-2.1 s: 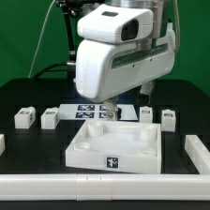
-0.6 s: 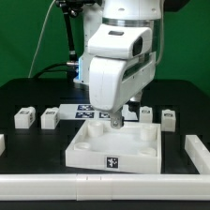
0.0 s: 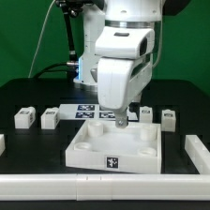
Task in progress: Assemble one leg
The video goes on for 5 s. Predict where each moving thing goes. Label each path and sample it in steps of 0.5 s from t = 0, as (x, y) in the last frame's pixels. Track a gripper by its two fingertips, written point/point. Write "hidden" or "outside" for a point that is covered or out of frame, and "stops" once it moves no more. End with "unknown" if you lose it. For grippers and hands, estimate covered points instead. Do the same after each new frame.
white square tabletop: (117, 145) (117, 145) (117, 145) (117, 145) (116, 146) (113, 147) (113, 148) (124, 153) (137, 158) (143, 158) (153, 160)
gripper: (123, 125)/(133, 113) (125, 124)/(132, 111) (124, 124)/(131, 112) (117, 137)/(122, 123) (118, 138)/(123, 127) (121, 133)/(121, 132) (121, 133)/(121, 132) (125, 138)/(125, 137) (127, 141)/(127, 140) (143, 142)/(143, 141) (144, 143)/(143, 141)

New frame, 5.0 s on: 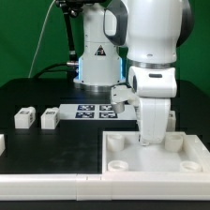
gripper: (144, 143)/(143, 141) (145, 148)/(141, 136) (145, 150)/(141, 135) (142, 126)/(142, 114) (139, 124)/(146, 113) (135, 122)/(158, 116) (135, 120)/(165, 118) (150, 115)/(180, 115) (148, 113)/(178, 113) (152, 110)/(181, 110) (153, 112)/(182, 113)

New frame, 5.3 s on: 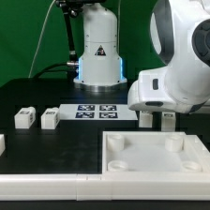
white table leg: (168, 120) (168, 120) (168, 120) (169, 120) (169, 119) (170, 103) (176, 105) (182, 100) (186, 96) (188, 92) (192, 104)
gripper: (155, 113)/(184, 114) (158, 119)/(186, 120) (154, 120)/(181, 122) (161, 121)/(174, 121) (161, 121)/(174, 121) (163, 99)/(176, 100) (168, 105)/(182, 105) (173, 97)/(188, 97) (178, 96)/(193, 95) (180, 89)/(195, 88) (181, 100)/(197, 98)

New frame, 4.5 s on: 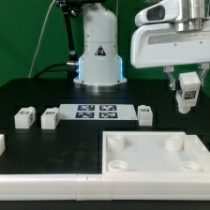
white table leg: (188, 92) (192, 104) (196, 105) (199, 109) (197, 115) (194, 127) (194, 136) (194, 140) (193, 145) stops
gripper: (180, 89)/(195, 88) (181, 100)/(197, 98) (185, 103)/(201, 101) (190, 104)/(207, 102) (188, 109)/(204, 107) (182, 123)/(199, 122) (184, 130)/(200, 129) (186, 133)/(203, 132) (184, 140)/(200, 138) (181, 141)/(202, 139) (173, 142)/(208, 139)

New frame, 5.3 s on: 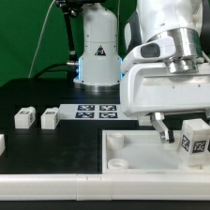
gripper: (173, 139)/(208, 136) (176, 131)/outside (174, 139)/outside (174, 135)/outside (176, 135)/outside (186, 132)/(203, 128) (185, 131)/(205, 130) (188, 129)/(207, 133) (195, 127)/outside (184, 124)/outside (176, 131)/outside

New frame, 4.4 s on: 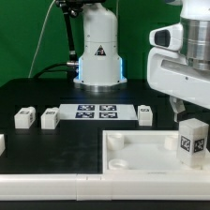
gripper: (186, 124)/outside (179, 129)/outside (174, 136)/outside (180, 137)/outside (186, 135)/(205, 134) (185, 134)/(204, 138) (186, 133)/(203, 139) (177, 131)/outside (175, 135)/outside (178, 140)/outside (186, 139)/(208, 136)

